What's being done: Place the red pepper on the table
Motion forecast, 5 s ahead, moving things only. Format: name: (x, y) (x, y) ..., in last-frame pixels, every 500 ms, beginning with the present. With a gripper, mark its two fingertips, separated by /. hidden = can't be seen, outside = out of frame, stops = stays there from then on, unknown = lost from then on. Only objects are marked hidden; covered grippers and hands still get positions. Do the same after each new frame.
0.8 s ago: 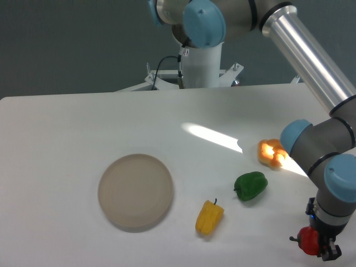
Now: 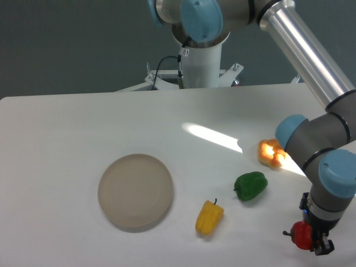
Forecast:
red pepper: (304, 235) (281, 203) (258, 171) (235, 139) (212, 143) (201, 150) (199, 157) (198, 159) stops
gripper: (315, 249)/(307, 226) (298, 229)/(291, 206) (269, 185)/(264, 164) (244, 150)/(239, 130) (210, 150)/(207, 132) (202, 162)/(201, 144) (202, 168)/(201, 151) (201, 170)/(200, 153) (200, 171)/(199, 154) stops

